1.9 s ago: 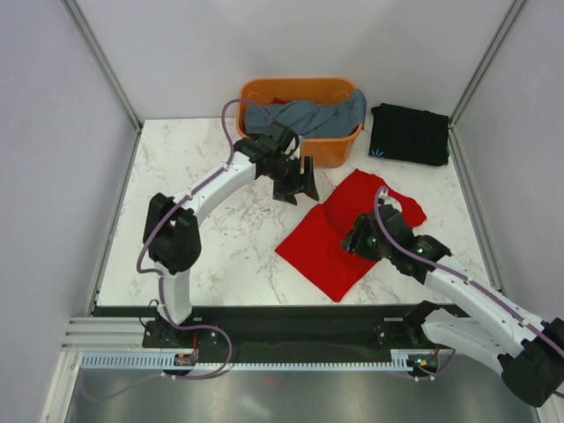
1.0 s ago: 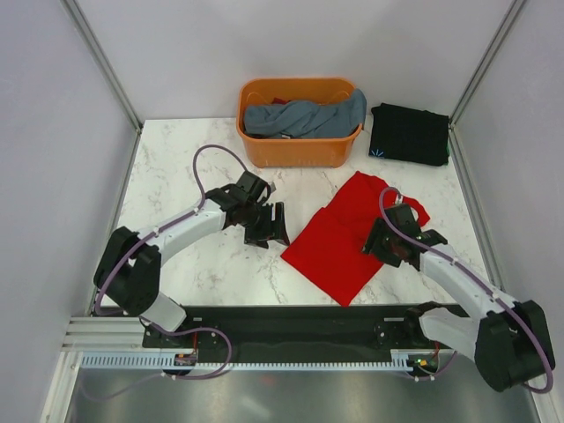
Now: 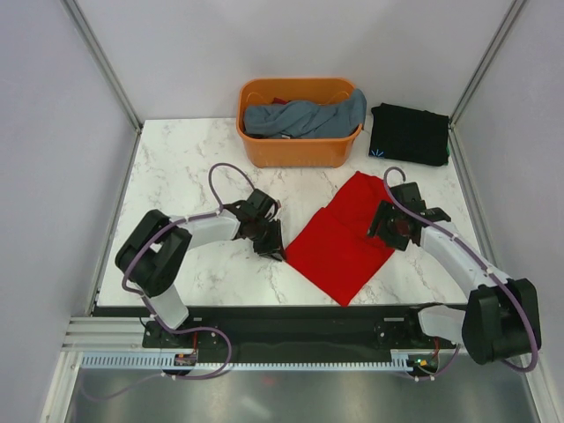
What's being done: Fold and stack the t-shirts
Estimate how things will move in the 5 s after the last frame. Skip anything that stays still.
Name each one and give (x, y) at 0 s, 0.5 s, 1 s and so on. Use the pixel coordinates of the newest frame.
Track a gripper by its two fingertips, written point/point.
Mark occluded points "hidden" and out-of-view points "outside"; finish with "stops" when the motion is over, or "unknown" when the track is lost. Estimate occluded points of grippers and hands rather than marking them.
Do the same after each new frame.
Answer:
red t-shirt: (353, 237) (344, 240) (318, 241) (307, 240) (308, 240) (308, 240) (308, 241) (309, 224) (311, 212) (312, 207) (310, 198)
robot's left gripper: (282, 259)/(286, 258) (281, 262)/(281, 262) (274, 290)/(274, 290) (272, 290)/(272, 290) (272, 290)/(272, 290) (271, 292)/(271, 292) (270, 290)/(270, 290) (278, 250)/(278, 250) (273, 204)/(273, 204) (274, 182)/(274, 182) (272, 165)/(272, 165)
robot's right gripper: (365, 236)/(384, 245) (357, 209)/(374, 216) (299, 207)/(317, 209) (301, 207)/(324, 208) (344, 283)/(360, 287) (340, 295)/(348, 297) (344, 300)/(344, 300) (343, 253)/(343, 253) (354, 208)/(354, 208) (352, 182)/(352, 182) (347, 163)/(347, 163)

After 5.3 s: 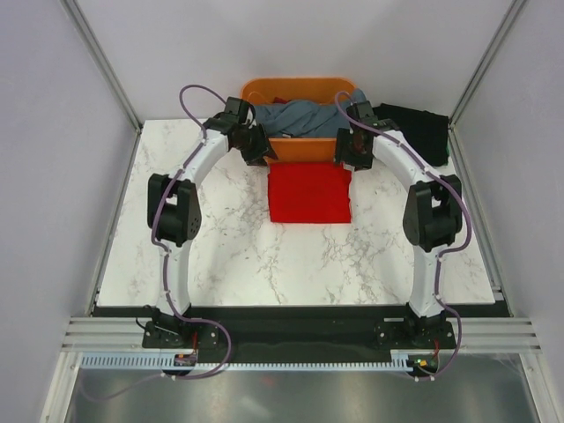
red t-shirt: (309, 193) (309, 193) (310, 196) (310, 198) (318, 200) (361, 171) (404, 141) (401, 129) (401, 105) (401, 109) (403, 131)
robot's left gripper: (267, 163)/(277, 158) (247, 172)/(268, 162) (221, 243)/(242, 237) (215, 247)/(234, 244) (217, 246)/(233, 244) (218, 246)/(233, 244) (217, 245)/(231, 243) stops
robot's right gripper: (336, 163)/(355, 167) (345, 179)/(369, 186) (340, 183)/(357, 194) (334, 175)/(341, 179) (354, 185)/(354, 185) (395, 154)/(395, 154) (422, 107)/(422, 107) (408, 98)/(408, 98) (412, 65)/(412, 65) (403, 82)/(403, 82) (434, 102)/(434, 102)

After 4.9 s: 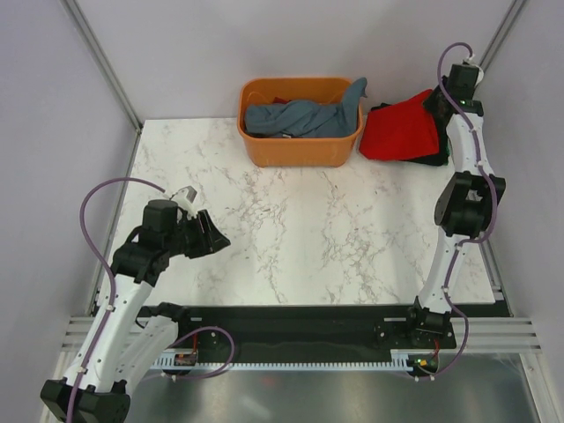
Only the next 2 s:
red t-shirt: (401, 130) (409, 133) (412, 134) stops
robot's right gripper: (425, 102)/(425, 102) (441, 113)/(441, 113) (445, 118)/(445, 118) (448, 113)/(465, 134) (457, 99)/(473, 124)

